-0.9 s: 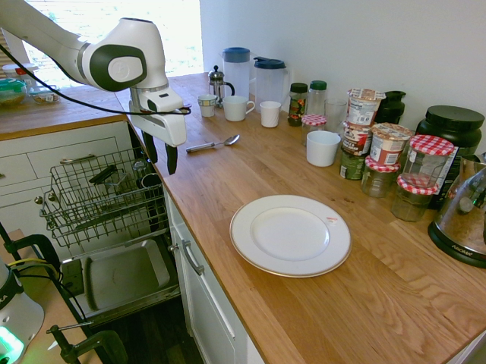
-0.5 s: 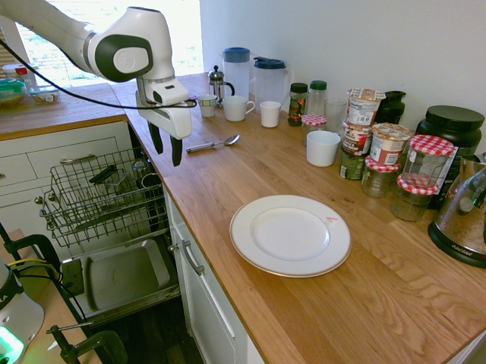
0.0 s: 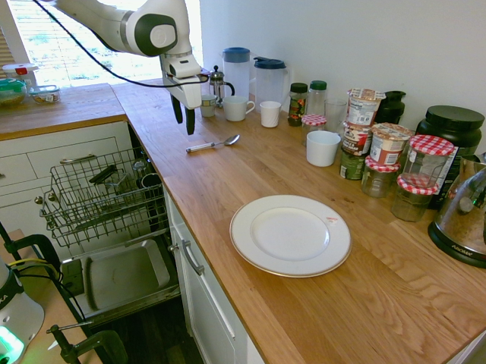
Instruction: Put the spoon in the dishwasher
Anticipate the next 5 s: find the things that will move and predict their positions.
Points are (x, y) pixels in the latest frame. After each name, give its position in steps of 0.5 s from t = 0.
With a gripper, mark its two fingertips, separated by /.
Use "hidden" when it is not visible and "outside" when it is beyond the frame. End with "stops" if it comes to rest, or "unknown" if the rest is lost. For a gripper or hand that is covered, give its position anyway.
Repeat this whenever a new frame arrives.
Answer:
metal spoon: (213, 144) (213, 144) (213, 144) (213, 144) (213, 144) (209, 140) (205, 135) (195, 131) (166, 126) (137, 123) (101, 148)
gripper: (191, 133)/(181, 123) (204, 137)/(199, 129) (213, 148)/(209, 139) (218, 151)/(214, 142) (219, 149)/(217, 141) (219, 148)/(217, 143) (217, 145)/(217, 144) (196, 128)/(196, 128) (150, 116)/(150, 115) (139, 125)/(139, 124) (103, 150)/(103, 150)

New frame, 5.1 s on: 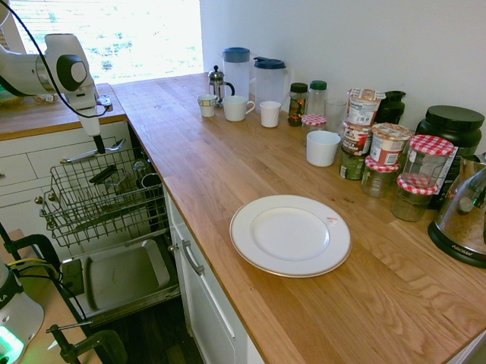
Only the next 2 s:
metal spoon: (96, 152) (95, 183) (102, 199) (104, 203) (105, 204)
gripper: (100, 153)/(100, 153) (100, 184)/(100, 184) (107, 202)/(107, 202) stops

